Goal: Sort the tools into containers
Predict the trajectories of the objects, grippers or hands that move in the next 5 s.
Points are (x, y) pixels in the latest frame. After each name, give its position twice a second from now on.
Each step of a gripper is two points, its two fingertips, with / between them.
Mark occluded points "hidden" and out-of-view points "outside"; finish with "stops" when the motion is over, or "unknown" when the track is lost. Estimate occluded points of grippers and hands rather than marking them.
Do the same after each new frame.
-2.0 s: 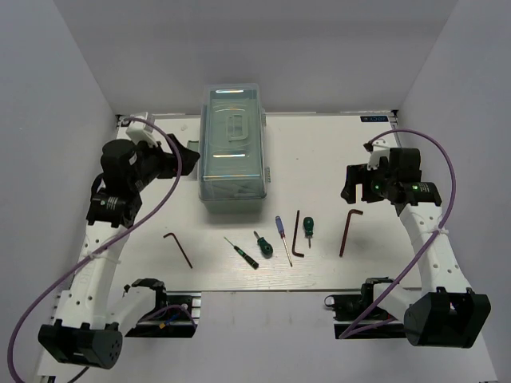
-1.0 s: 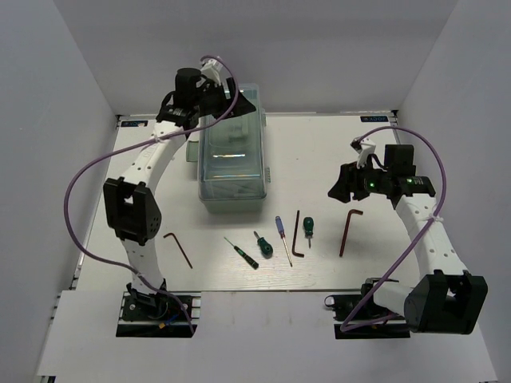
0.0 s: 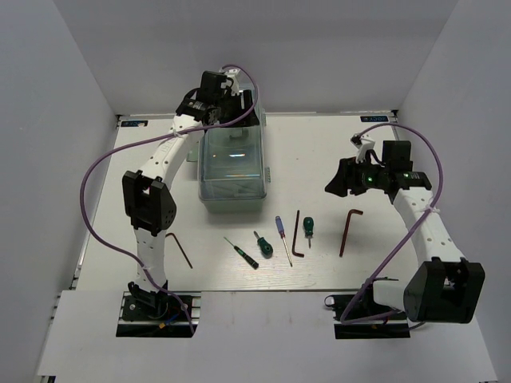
robot's left gripper: (242, 124)/(259, 124) (242, 124)/(259, 124) (243, 125)/(258, 124) (247, 124)/(261, 123) (256, 126)/(267, 124) stops
robot's right gripper: (326, 188)/(338, 185) (287, 161)/(292, 160) (265, 160)/(268, 160) (261, 158)/(263, 158) (256, 162)/(258, 161) (263, 157)/(265, 156) (267, 155)/(269, 155) (272, 149)/(276, 149) (271, 120)/(275, 122) (266, 111)/(270, 115) (264, 119)/(269, 124)

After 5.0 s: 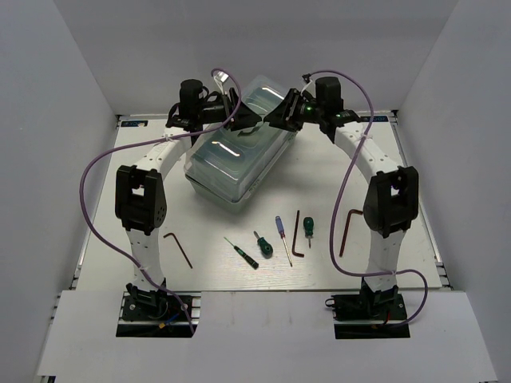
green toolbox with clear lid: (241, 144) (243, 148) (247, 149) (266, 142) (280, 141) (291, 142) (291, 142) (286, 142) (276, 142) (282, 148) (270, 149)
robot's left gripper: (258, 124)/(262, 119) (255, 128)/(260, 123) (231, 106)/(238, 100) (200, 124)/(212, 118) (216, 160)/(230, 154) (229, 164)/(240, 156) (245, 152)/(248, 149) (240, 152)/(241, 150) (210, 148)/(211, 146) (206, 154)/(207, 152) (193, 153)/(194, 152)
robot's right gripper: (264, 119)/(269, 124) (256, 125)/(257, 127) (262, 122)/(263, 123) (298, 113)/(299, 115) (316, 115)/(316, 116) (324, 113)/(324, 114) (323, 113)/(323, 115) (328, 110)/(328, 112) (338, 126)/(339, 127) (343, 138)/(344, 139) (348, 133)/(356, 136)

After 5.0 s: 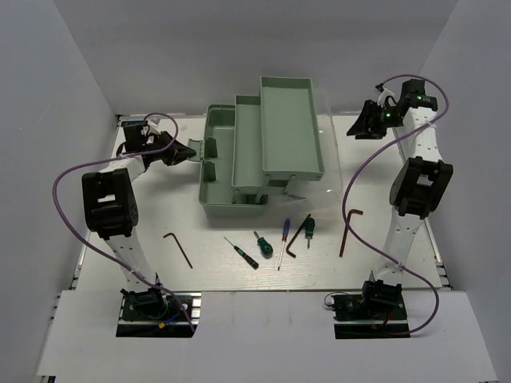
large brown hex key: (347, 230) (347, 230) (347, 230) (347, 230) (347, 230) (349, 230) (374, 207) (353, 121) (278, 120) (227, 146) (230, 163)
robot's left gripper: (194, 154)/(195, 152) (194, 153)/(195, 151) (179, 137)/(189, 127) (183, 168)/(199, 168) (186, 192)/(202, 192) (207, 195)/(221, 197) (247, 206)/(261, 213) (261, 224)/(274, 234) (244, 217)/(260, 226) (220, 216)/(238, 223) (224, 215)/(242, 222)
robot's right gripper: (347, 134)/(354, 137) (356, 139)/(372, 140) (366, 203)/(372, 201) (345, 236)/(358, 238) (342, 228)/(354, 230) (349, 232)/(350, 232) (375, 211)/(375, 211) (369, 113)/(369, 113) (260, 112)/(260, 112) (224, 150)/(224, 150) (221, 147)/(228, 145)

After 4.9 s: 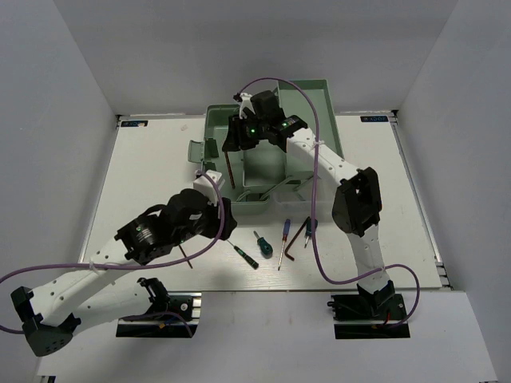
large brown hex key: (229, 161) (232, 168) (234, 175) stops
medium brown hex key: (295, 239) hidden hidden hidden (301, 240) (297, 242) (292, 215) (263, 183) (230, 174) stops
stubby green screwdriver with orange cap: (311, 231) hidden hidden hidden hidden (324, 243) (322, 247) stops
robot's left gripper: (218, 216)/(236, 222) (261, 221)/(265, 223) (285, 240)/(295, 250) (291, 239)/(301, 249) (295, 237)/(303, 246) (299, 241)/(300, 242) (295, 237)/(296, 238) (241, 176)/(243, 176) (221, 162)/(223, 162) (209, 158)/(228, 157) (175, 249)/(194, 241)
robot's right gripper: (223, 149)/(230, 148) (258, 117)/(258, 117) (347, 191)/(349, 190) (351, 215)/(352, 215) (352, 220)/(352, 220) (352, 221)/(354, 221) (346, 227)/(361, 223) (344, 234)/(345, 234) (331, 255)/(334, 246) (329, 252)/(330, 246) (329, 244)/(332, 241)

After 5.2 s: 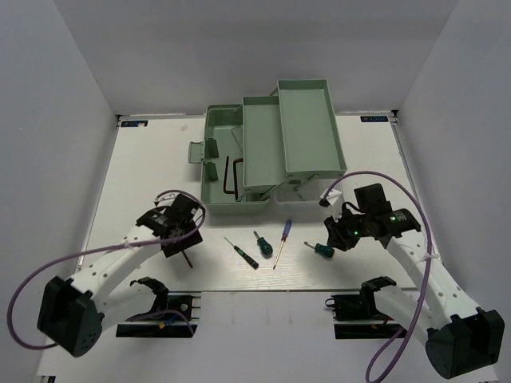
thin brown hex key: (180, 248) (186, 242) (190, 236) (194, 233) (195, 232) (200, 218) (208, 196) (216, 176) (219, 185) stops
robot's left gripper: (176, 250)/(195, 242) (182, 247)/(190, 243) (192, 237)/(192, 237) (193, 235)/(197, 233) (193, 236)/(197, 234) (198, 231)/(198, 231) (193, 212)/(193, 212) (217, 169)/(217, 169) (210, 166)/(226, 164) (191, 200)/(213, 199) (218, 222)/(238, 224)
robot's right gripper: (328, 244)/(331, 239) (329, 243)/(333, 238) (329, 241)/(333, 237) (330, 241)/(334, 236) (330, 240)/(335, 235) (331, 237)/(336, 233) (328, 239)/(334, 233) (322, 247)/(322, 247) (313, 263)/(316, 250) (320, 256)/(325, 237) (324, 263)/(325, 254)

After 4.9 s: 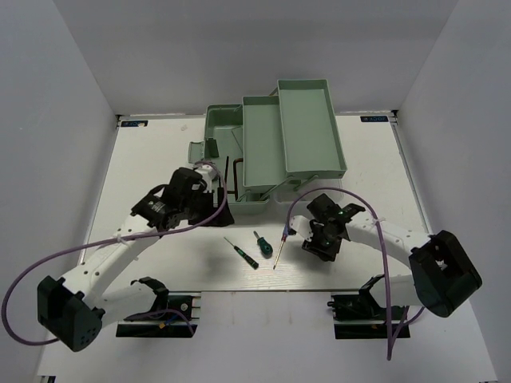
stubby green screwdriver with orange cap: hidden (284, 211) (261, 153) (263, 161) (263, 161) (263, 161) hidden (264, 160) stops
stubby green screwdriver: (264, 245) (264, 245) (264, 245) (264, 245) (265, 244) hidden hidden hidden (250, 149) stops
robot's left gripper: (213, 220)/(233, 221) (244, 237)/(265, 240) (244, 238)/(267, 237) (256, 243)/(279, 242) (262, 247)/(272, 246) (268, 247)/(279, 249) (251, 170)/(262, 169) (248, 148)/(270, 148) (208, 192)/(233, 193) (205, 231)/(229, 232) (207, 236)/(231, 237)
robot's right gripper: (324, 259)/(326, 250) (288, 222)/(288, 212) (261, 162)/(268, 155) (268, 157)/(279, 146) (289, 167)/(300, 159) (309, 197)/(311, 196) (312, 243)/(315, 239) (305, 252)/(311, 246) (287, 254)/(297, 248) (276, 237)/(288, 233) (281, 235)/(290, 232)

